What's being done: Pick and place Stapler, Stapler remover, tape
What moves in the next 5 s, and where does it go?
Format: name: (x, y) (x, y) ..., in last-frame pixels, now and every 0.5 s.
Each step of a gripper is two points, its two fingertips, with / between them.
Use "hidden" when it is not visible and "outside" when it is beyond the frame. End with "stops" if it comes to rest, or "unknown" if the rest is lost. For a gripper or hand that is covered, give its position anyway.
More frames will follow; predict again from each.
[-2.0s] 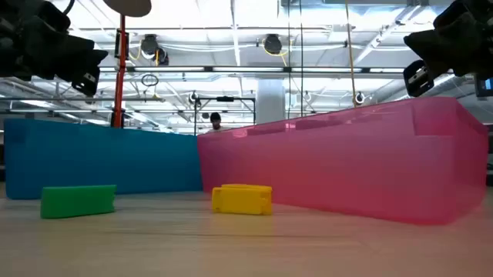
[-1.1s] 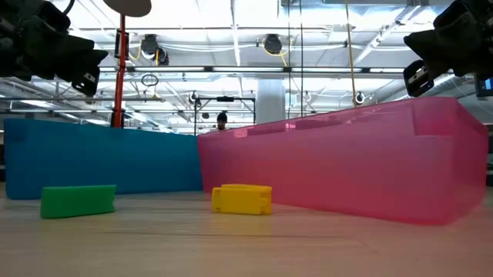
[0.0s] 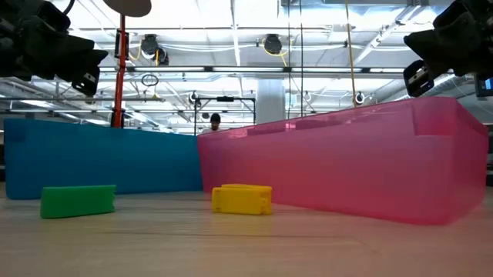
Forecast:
robot's left gripper: (104, 52)/(92, 44) (104, 53)/(92, 44) (107, 52)/(96, 43) (110, 53)/(101, 45) (110, 49)/(101, 41) (110, 42)/(101, 34) stops
robot's right gripper: (405, 48)/(405, 48) (407, 18)/(407, 18) (386, 20)/(386, 20) (356, 36)/(356, 36) (348, 56)/(348, 56) (364, 114)/(364, 114) (369, 130)/(370, 130) (369, 136)/(381, 136) (380, 143)/(396, 143) (387, 154)/(402, 152) (387, 161)/(404, 156)

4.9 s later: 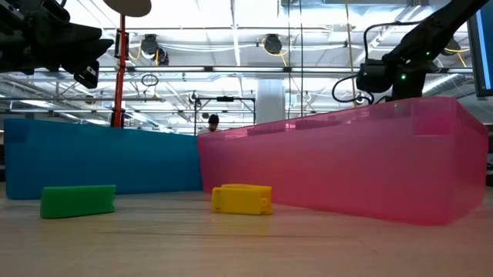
black and red stapler: hidden hidden hidden hidden hidden (329, 96) (268, 64) (245, 66) (247, 75) (253, 84) (256, 88)
robot's left gripper: (110, 40)/(101, 31) (110, 40)/(101, 31) (110, 40)/(101, 31) (110, 37)/(100, 25) outside (113, 12)/outside (124, 21)/(120, 9) (163, 11)/(163, 1) (205, 20)/(207, 12) (223, 46)/(226, 41) (224, 62)/(227, 58)
robot's right gripper: (387, 159)/(403, 155) (387, 164)/(403, 159) (392, 175)/(405, 169) (392, 171)/(400, 168) (371, 134)/(377, 134) (328, 101)/(331, 103) (268, 66)/(268, 65) (247, 70)/(246, 67) (258, 92)/(255, 89) (261, 94)/(258, 91) (263, 95)/(260, 92)

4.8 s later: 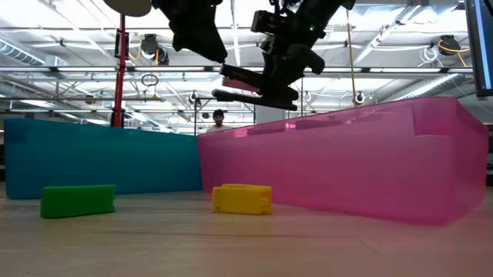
black and red stapler: (257, 88) (255, 87) (252, 86) (249, 84) (246, 82) (232, 85) (194, 87) (153, 86) (140, 102) hidden hidden
robot's left gripper: (224, 61)/(227, 57) (225, 60)/(230, 55) (230, 72)/(235, 68) (235, 69)/(240, 65) (237, 68)/(239, 66) (229, 74)/(233, 71) (191, 69)/(196, 65) (153, 62)/(161, 57) (137, 99)/(145, 96) (138, 133)/(145, 133) (134, 137)/(143, 138)
robot's right gripper: (263, 95)/(260, 92) (263, 95)/(260, 92) (259, 92)/(257, 89) (252, 86)/(250, 83) (249, 83)/(248, 82) (249, 84)/(251, 81) (259, 92)/(261, 85) (276, 87)/(277, 80) (281, 84)/(284, 78) stops

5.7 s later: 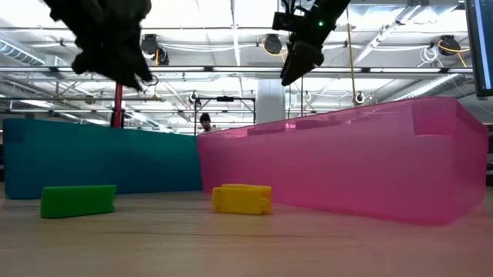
light grey stapler: hidden hidden hidden hidden hidden hidden hidden hidden (285, 78) (274, 62) (275, 59)
robot's left gripper: (144, 92)/(154, 85) (139, 45)/(148, 31) (140, 45)/(147, 31) (140, 45)/(147, 31) (140, 44)/(147, 32) (140, 44)/(147, 32) (140, 44)/(147, 32) (141, 44)/(147, 32) (159, 34)/(165, 22) (207, 22)/(213, 15) (238, 26)/(244, 23)
robot's right gripper: (284, 85)/(284, 77) (279, 88)/(295, 90) (284, 115)/(302, 119) (287, 141)/(305, 143) (287, 160)/(307, 161) (290, 168)/(308, 169) (296, 168)/(303, 169) (295, 138)/(302, 139) (287, 81)/(292, 83) (274, 58)/(275, 59) (278, 56)/(277, 58)

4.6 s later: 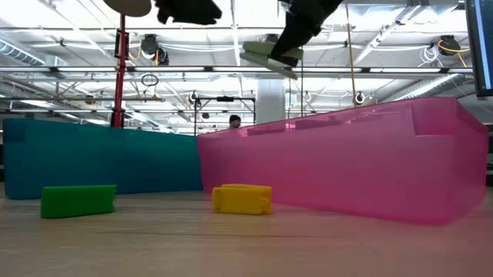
light grey stapler: (271, 58) (276, 59) (276, 59) (268, 63) (262, 64) (262, 64) (263, 66) (238, 75) (166, 90) (172, 97) (173, 120)
robot's left gripper: (215, 20)/(221, 14) (243, 27)/(250, 25) (261, 39)/(267, 37) (259, 46)/(263, 44) (259, 48)/(261, 44) (262, 58)/(264, 55) (258, 63)/(260, 59) (233, 70)/(236, 66) (169, 86)/(173, 83) (167, 96)/(178, 93) (170, 119)/(184, 117)
robot's right gripper: (273, 55)/(274, 57) (280, 58)/(279, 59) (280, 54)/(279, 56) (270, 63)/(269, 65) (262, 58)/(262, 59) (265, 59)/(265, 61) (266, 60)/(266, 62) (268, 63)/(269, 64) (273, 69)/(274, 70) stops

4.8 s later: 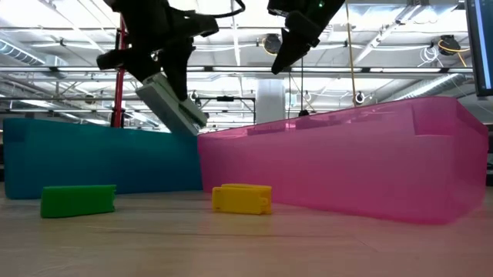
light grey stapler: (173, 105) (173, 142) hidden hidden hidden hidden hidden hidden hidden hidden hidden
robot's left gripper: (170, 107)/(183, 103) (172, 138)/(186, 136) (169, 141)/(187, 140) (161, 134)/(181, 132) (126, 72)/(138, 65) (50, 66)/(61, 65) (53, 65)/(64, 65) (139, 83)/(147, 82) (174, 105)/(180, 104) (171, 145)/(184, 145) (168, 164)/(182, 163)
robot's right gripper: (273, 72)/(275, 72) (273, 72)/(275, 72) (273, 72)/(275, 72) (273, 72)/(275, 72) (275, 72)/(276, 72) (277, 73)/(278, 73) (292, 83)/(292, 79) (316, 78)/(317, 75) (327, 57)/(331, 57) stops

